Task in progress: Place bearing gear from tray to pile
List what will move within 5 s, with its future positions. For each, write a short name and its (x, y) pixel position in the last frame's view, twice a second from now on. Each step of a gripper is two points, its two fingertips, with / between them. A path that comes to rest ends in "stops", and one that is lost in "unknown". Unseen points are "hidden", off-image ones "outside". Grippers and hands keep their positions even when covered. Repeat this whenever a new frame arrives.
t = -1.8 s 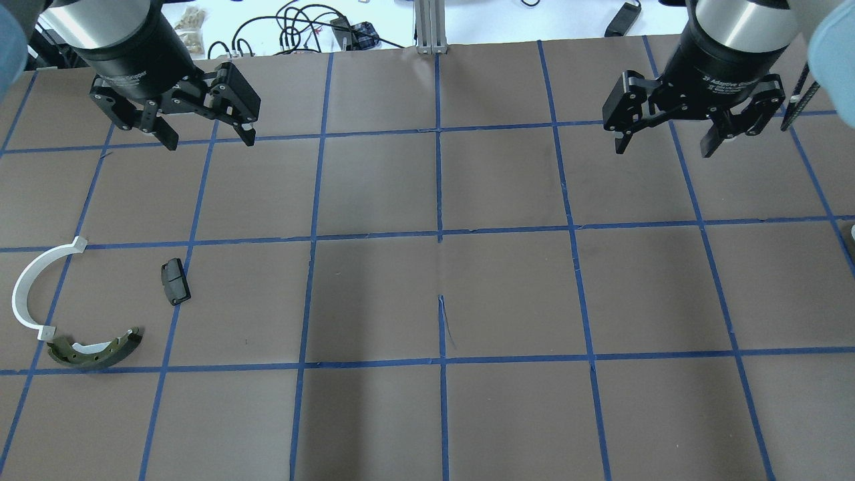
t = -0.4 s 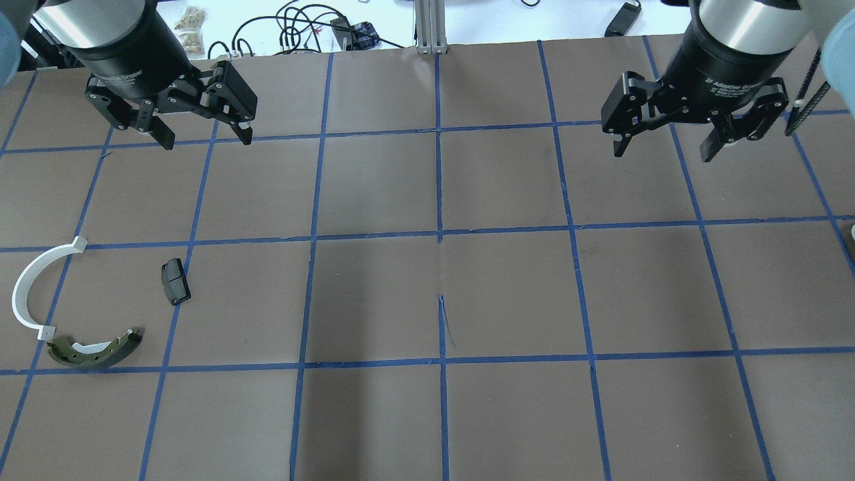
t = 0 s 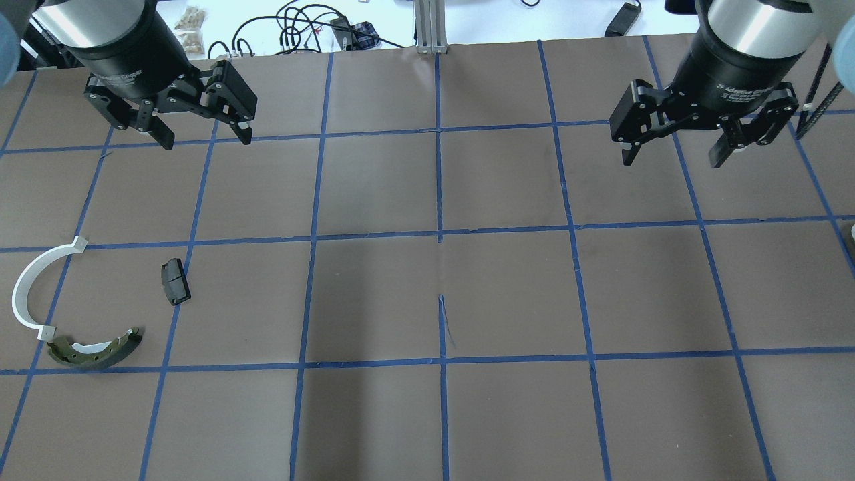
robot's right gripper: (648, 160)/(728, 159) (814, 163)/outside outside outside outside outside outside outside outside outside outside

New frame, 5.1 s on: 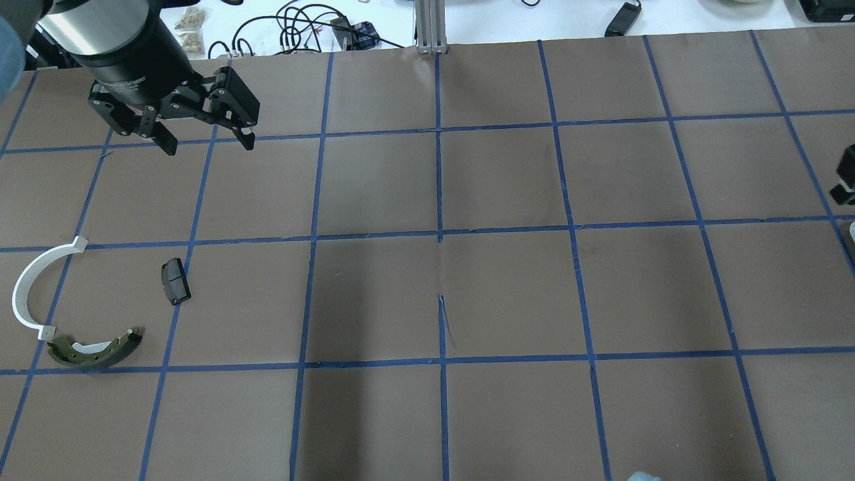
small black bearing gear: hidden (674, 197) (533, 210) (446, 226) (418, 248) (410, 257) stops
robot's left gripper: (174, 149)/(247, 144) (174, 149)/(247, 144) (174, 149)/(246, 144) (174, 149)/(247, 144) (174, 150)/(247, 145) (174, 150)/(246, 145) (180, 153)/(251, 148) (270, 167)/(332, 162) (347, 210)/(399, 205) (368, 263)/(415, 258) (378, 265)/(424, 258)
robot's right gripper: (842, 199)/outside (650, 195)/(668, 196) (496, 208)/(511, 209) (439, 225)/(452, 225) (422, 237)/(437, 237) (421, 192)/(471, 194) (567, 145)/(627, 141) (791, 163)/(854, 151) outside outside outside

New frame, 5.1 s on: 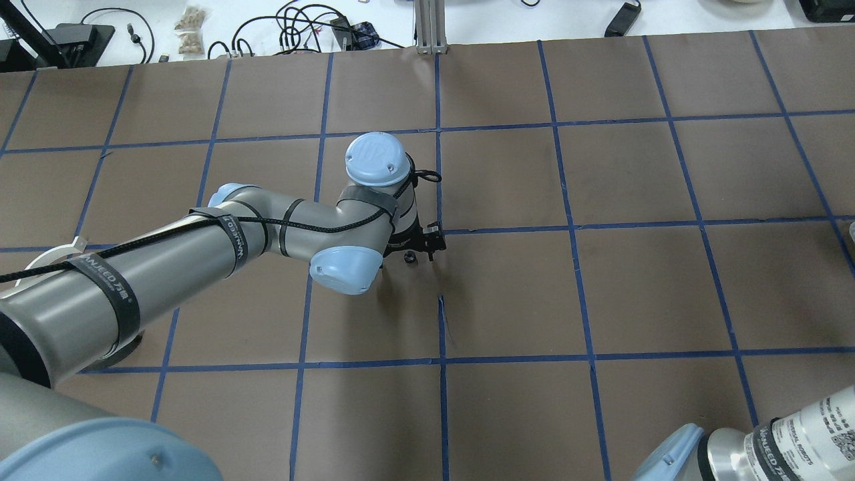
small black bearing gear: (410, 257) (409, 256) (402, 252) (348, 248) (289, 254) (233, 266) (172, 279) (122, 290) stops
small black bearing gear: hidden hidden hidden hidden hidden hidden hidden (639, 220) (500, 220) (444, 228) (421, 235)
robot's left gripper: (378, 266)/(424, 259) (388, 269)/(421, 264) (396, 262)/(411, 259) (348, 250)/(363, 249) (251, 264)/(267, 266) (190, 269)/(206, 272) (113, 286)/(127, 289) (91, 280)/(126, 288) (112, 243)/(158, 255) (161, 225)/(207, 238) (203, 222)/(251, 232)
robot's right gripper: outside outside outside outside outside outside (796, 222)/(811, 220) (633, 222)/(648, 223) (488, 218)/(501, 221) (434, 229)/(450, 231) (422, 192)/(471, 200)

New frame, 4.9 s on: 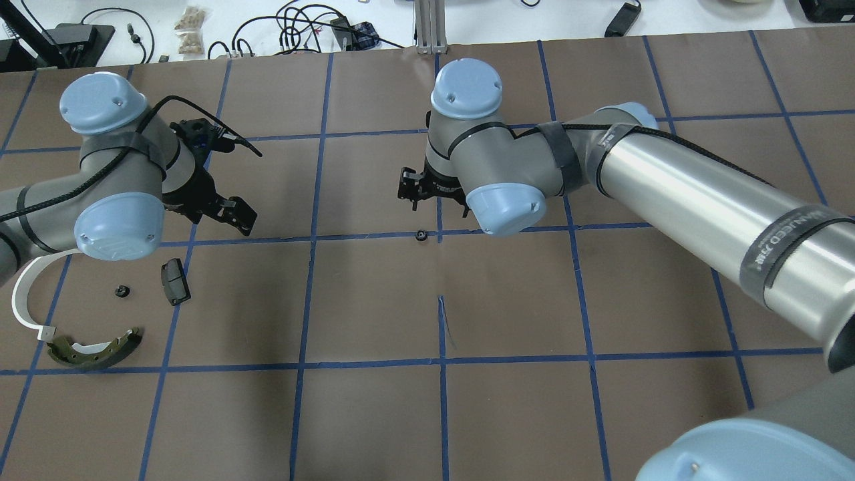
small black bearing gear: (421, 235) (421, 235) (421, 235) (421, 235) (421, 235) (421, 235) (421, 233) (376, 219) (283, 210) (220, 219) (161, 250)
robot's left gripper: (195, 222)/(243, 233) (255, 204)/(305, 209) (342, 206)/(391, 205) (390, 236)/(437, 232) (394, 242)/(438, 237) (401, 235)/(437, 231) (411, 233)/(425, 232) (383, 219)/(395, 218) (277, 210)/(289, 209) (176, 229)/(189, 231) (118, 255)/(130, 258)
robot's right gripper: (421, 203)/(465, 210) (487, 129)/(546, 137) (577, 125)/(650, 132) (592, 143)/(665, 146) (601, 138)/(675, 139) stops

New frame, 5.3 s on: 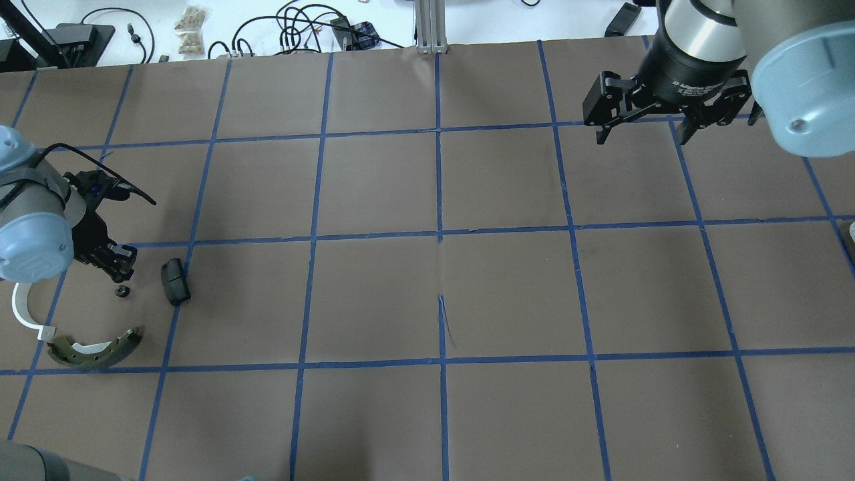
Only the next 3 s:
small black bearing gear: (120, 277) (126, 284) (132, 291) (136, 297) stops
robot's left gripper: (108, 276)/(120, 278) (111, 284)/(123, 286) (110, 286)/(130, 290) (116, 228)/(163, 240) (199, 181)/(257, 188) (214, 187)/(282, 190) (162, 179)/(235, 173)

